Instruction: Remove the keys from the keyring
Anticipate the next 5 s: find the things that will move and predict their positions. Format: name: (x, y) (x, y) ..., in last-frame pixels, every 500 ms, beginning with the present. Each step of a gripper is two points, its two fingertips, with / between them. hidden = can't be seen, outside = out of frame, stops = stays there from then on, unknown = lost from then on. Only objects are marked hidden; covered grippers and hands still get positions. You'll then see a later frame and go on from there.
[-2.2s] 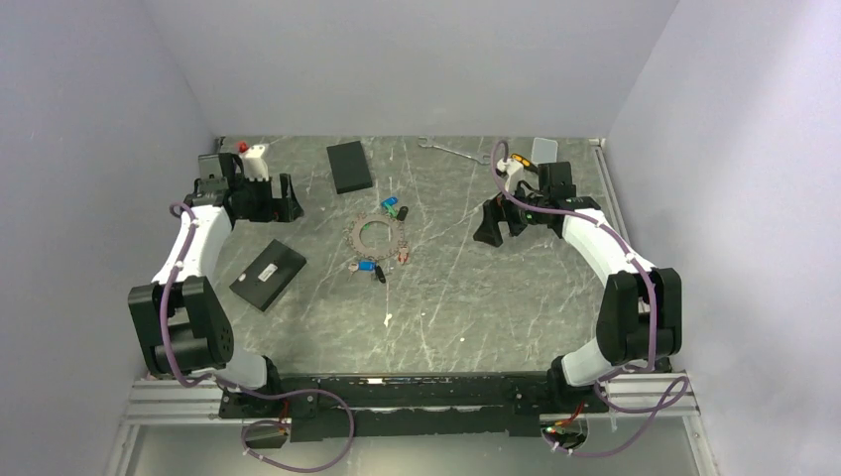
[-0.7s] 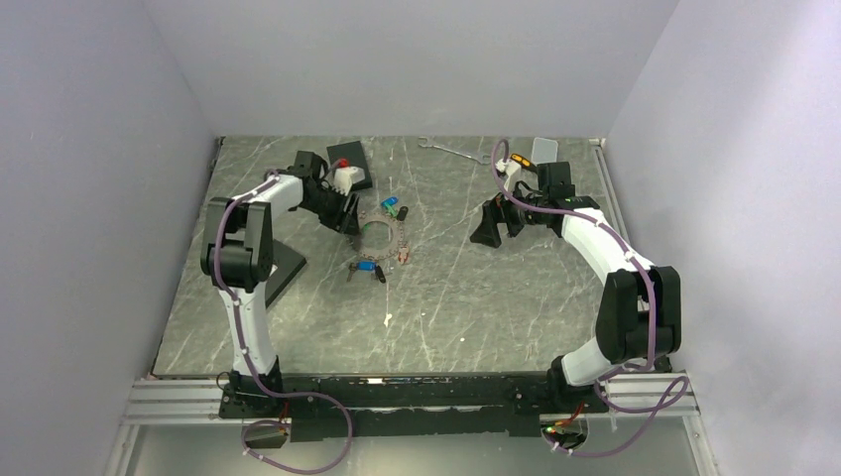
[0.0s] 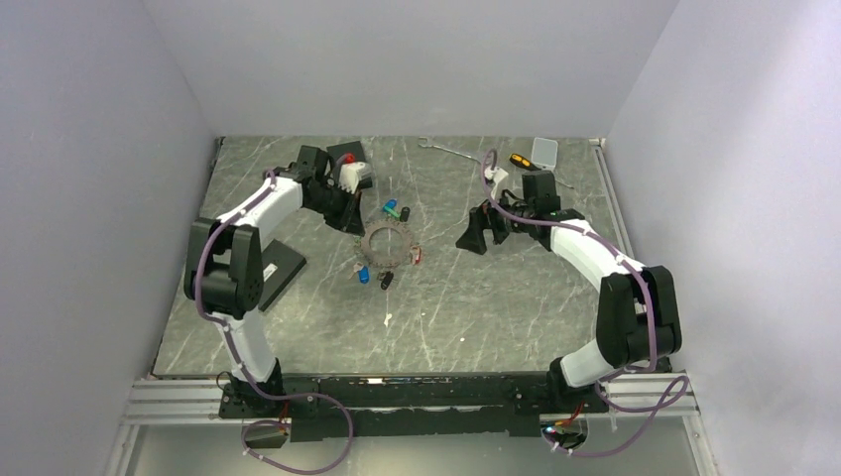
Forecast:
large metal keyring with tagged keys: (388, 245) (388, 245) (391, 245) (401, 245) (403, 250) (405, 249) (406, 247) (401, 219) (404, 185) hidden hidden
robot's left gripper: (363, 233)/(364, 234) (351, 235)/(360, 239) (365, 242)/(365, 242) (375, 246)/(375, 246) (382, 244)/(382, 244) (386, 242)/(386, 242) (387, 241)/(387, 241) (366, 207)/(376, 212) (347, 178)/(360, 189) (359, 157)/(375, 175) (365, 165)/(387, 184)
robot's right gripper: (457, 243)/(476, 226) (453, 243)/(472, 224) (452, 247)/(470, 226) (434, 259)/(450, 231) (412, 266)/(423, 231) (398, 266)/(406, 237) (399, 244)/(400, 242) (403, 217)/(404, 216) (409, 165)/(410, 164) (409, 158)/(410, 157) (402, 167)/(403, 165)

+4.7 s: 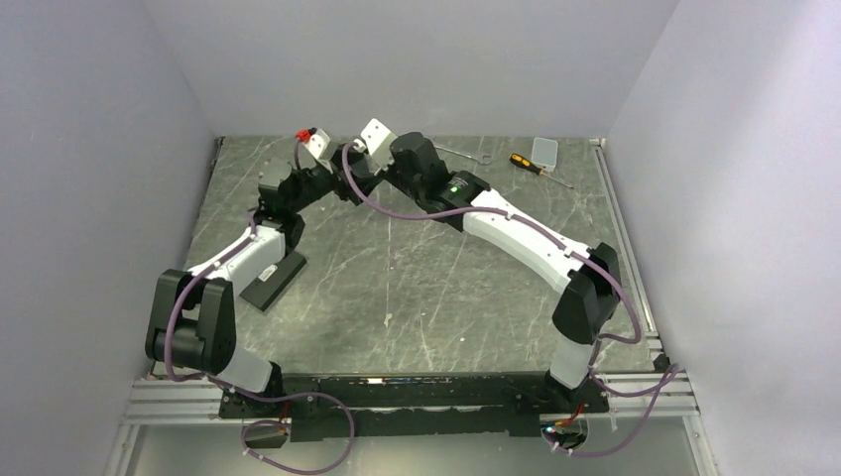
large metal keyring with tagged keys: hidden hidden hidden hidden (408, 215) (380, 237) (387, 252) (388, 255) (392, 268) (398, 275) (399, 276)
robot's left gripper: (364, 155)/(384, 175) (363, 166)/(385, 184) (363, 163)/(375, 172) (377, 175)/(377, 175) (384, 184)/(384, 184) (378, 216)/(378, 216) (376, 230)/(376, 230) (381, 234)/(381, 234) (391, 248)/(391, 248) stops
robot's right gripper: (406, 167)/(407, 166) (395, 169)/(396, 168) (386, 174)/(387, 172) (395, 180)/(396, 179) (410, 212)/(411, 211) (407, 247)/(419, 231) (416, 245)/(429, 216) (416, 252)/(420, 224) (412, 241)/(412, 220) (406, 256)/(404, 241) (403, 259)/(401, 247)

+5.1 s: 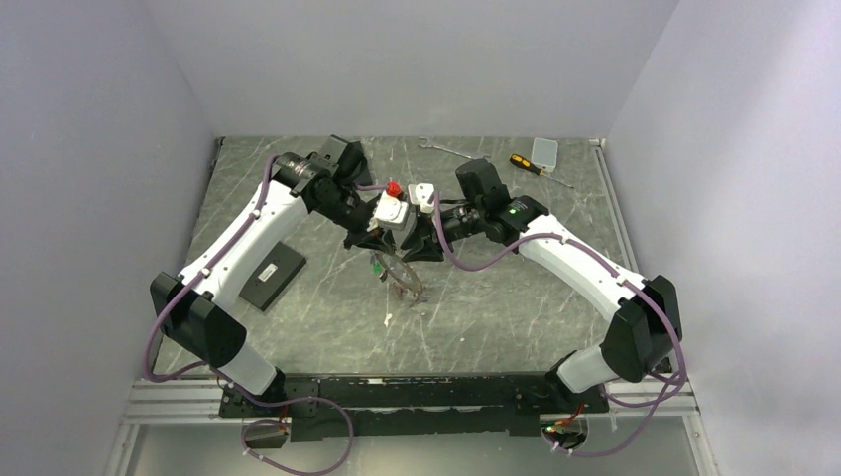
large metal keyring with tagged keys: (399, 276) (402, 281) (401, 274) (398, 265) (398, 263) (399, 267) (401, 266) (411, 251) (415, 253) (408, 263) (399, 264)
robot's left gripper: (395, 252)/(395, 252) (395, 252)/(395, 252) (394, 241)/(394, 241) (392, 238)/(392, 238) (393, 241)/(393, 241) (394, 245)/(394, 245) (396, 243)/(396, 243) (400, 233)/(400, 233) (404, 238)/(404, 238) (400, 246)/(400, 246) (395, 248)/(395, 248)
robot's right gripper: (403, 259)/(401, 248) (401, 252)/(401, 251) (406, 238)/(406, 238) (404, 233)/(404, 233) (403, 233)/(403, 233) (403, 230)/(403, 230) (405, 226)/(405, 226) (408, 215)/(408, 215) (413, 212)/(413, 212) (416, 209)/(418, 207) (419, 243)/(422, 228)

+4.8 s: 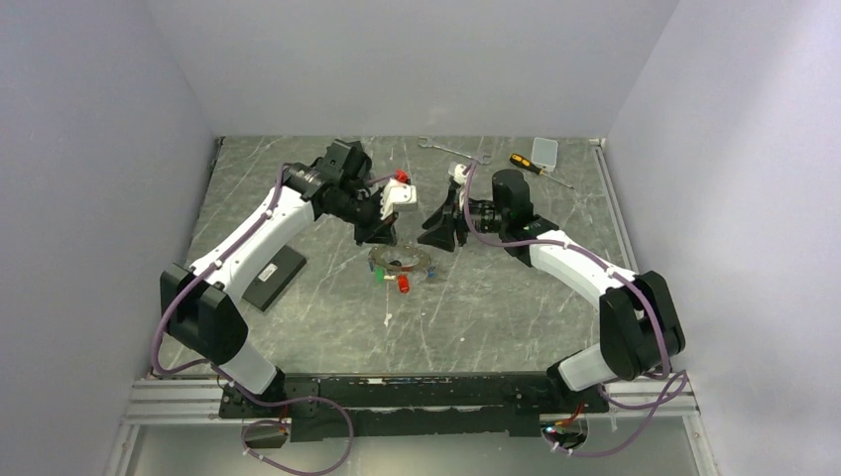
large metal keyring with tagged keys: (399, 259) (398, 276) (401, 279) (401, 283) (401, 285) (405, 285) (408, 282) (413, 280) (414, 278) (419, 280) (410, 270)
robot's left gripper: (396, 243)/(396, 243) (396, 254)/(396, 254) (398, 260)/(398, 260) (398, 258)/(398, 258) (394, 255)/(394, 255) (392, 254)/(392, 254) (395, 252)/(395, 252) (401, 256)/(401, 256) (403, 261)/(403, 261) (405, 261)/(405, 261) (402, 239)/(402, 239)
robot's right gripper: (418, 238)/(422, 225) (417, 248)/(417, 231) (404, 268)/(400, 248) (401, 262)/(400, 256) (402, 257)/(402, 257) (405, 253)/(405, 253) (408, 246)/(408, 246) (409, 246)/(409, 245) (411, 244)/(411, 243) (413, 240)/(413, 240) (414, 238)/(415, 234)

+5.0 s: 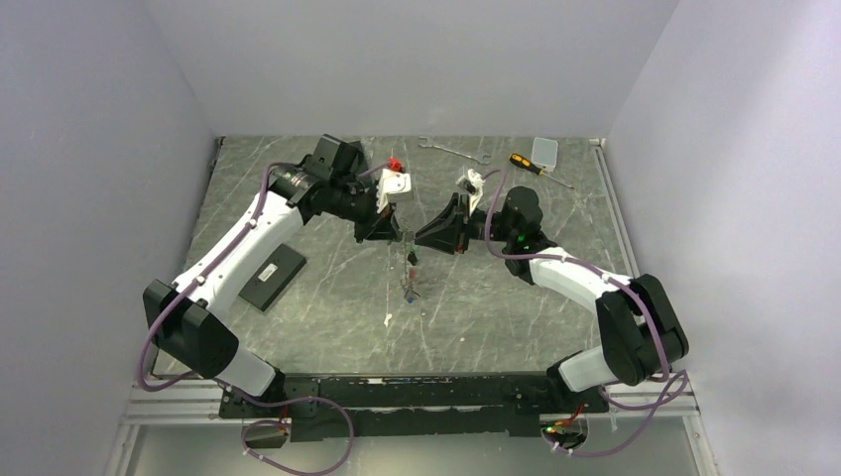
large metal keyring with tagged keys: (409, 270) (396, 277) (394, 279) (396, 279) (398, 277) (404, 264) (405, 266) (413, 260) (414, 265) (415, 268) (407, 271)
robot's left gripper: (401, 238)/(401, 238) (392, 244)/(392, 244) (393, 248)/(393, 248) (394, 248)/(394, 248) (395, 246)/(395, 246) (392, 244)/(392, 244) (404, 242)/(404, 242) (406, 246)/(406, 246) (408, 250)/(408, 250) (409, 253)/(409, 253) (401, 250)/(401, 250)
robot's right gripper: (414, 240)/(415, 234) (415, 240)/(416, 224) (403, 261)/(401, 242) (399, 255)/(397, 240) (397, 248)/(396, 248) (405, 232)/(405, 232) (406, 226)/(406, 226) (405, 228)/(405, 228) (406, 231)/(406, 231) stops

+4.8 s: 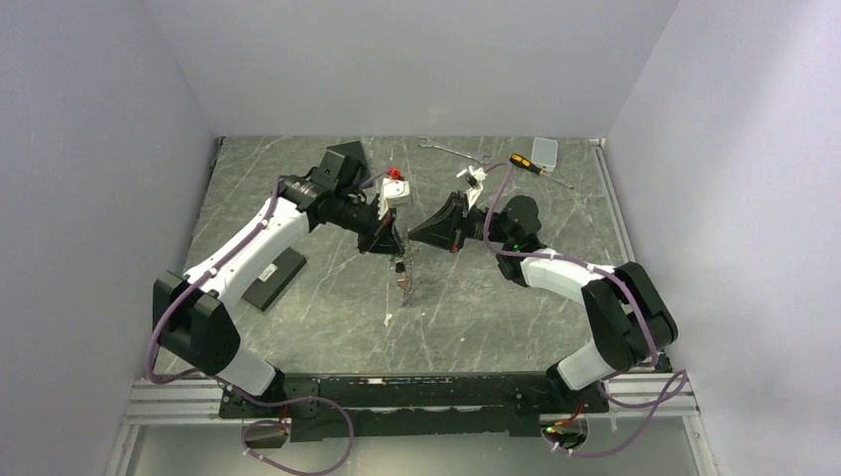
large metal keyring with tagged keys: (406, 270) (410, 273) (414, 277) (422, 268) (426, 267) (427, 263) (426, 257) (426, 251) stops
key with green tag: (397, 255) (395, 250) (393, 246) (364, 244) (340, 265) (336, 273) stops
robot's left gripper: (404, 253)/(404, 253) (403, 241)/(403, 241) (402, 241)/(402, 241) (373, 239)/(373, 239) (347, 269)/(347, 269) (340, 275)/(343, 278) (349, 242)/(364, 262) (359, 206)/(376, 220) (390, 248)/(400, 267) (406, 251)/(413, 272) (415, 255)/(419, 268)
robot's right gripper: (408, 233)/(408, 233) (411, 241)/(411, 241) (411, 243)/(411, 243) (425, 235)/(425, 235) (430, 237)/(430, 237) (430, 237)/(430, 237) (430, 229)/(430, 229) (432, 213)/(432, 213) stops

